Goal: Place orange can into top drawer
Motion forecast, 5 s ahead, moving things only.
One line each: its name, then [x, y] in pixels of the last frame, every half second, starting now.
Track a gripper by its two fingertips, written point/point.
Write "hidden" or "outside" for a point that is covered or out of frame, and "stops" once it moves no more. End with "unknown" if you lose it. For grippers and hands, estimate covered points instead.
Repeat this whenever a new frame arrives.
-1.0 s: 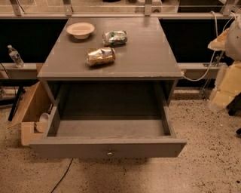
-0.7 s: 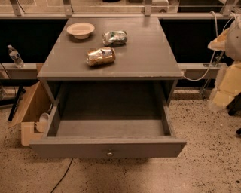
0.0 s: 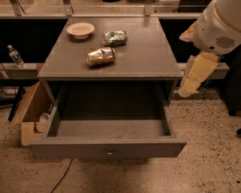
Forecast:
robot gripper: [183, 94]/[180, 38] [166, 89]/[165, 34] [163, 88]/[162, 33] [136, 82]/[131, 31] [121, 78]/[118, 33] [115, 76]/[112, 36] [113, 72]/[110, 40] [110, 71]/[104, 42] [106, 71]/[101, 44] [106, 67]/[103, 50] [110, 64]/[107, 48]

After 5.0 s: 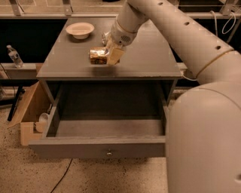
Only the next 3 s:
orange can: [104, 56] [111, 64] [114, 83] [114, 93] [113, 103] [116, 115] [119, 119]
robot gripper: [110, 64]/[107, 48] [118, 74]/[115, 55] [120, 94]/[119, 75] [119, 103]/[119, 85] [118, 113]/[118, 96] [118, 124]/[119, 110] [119, 127]/[122, 115]

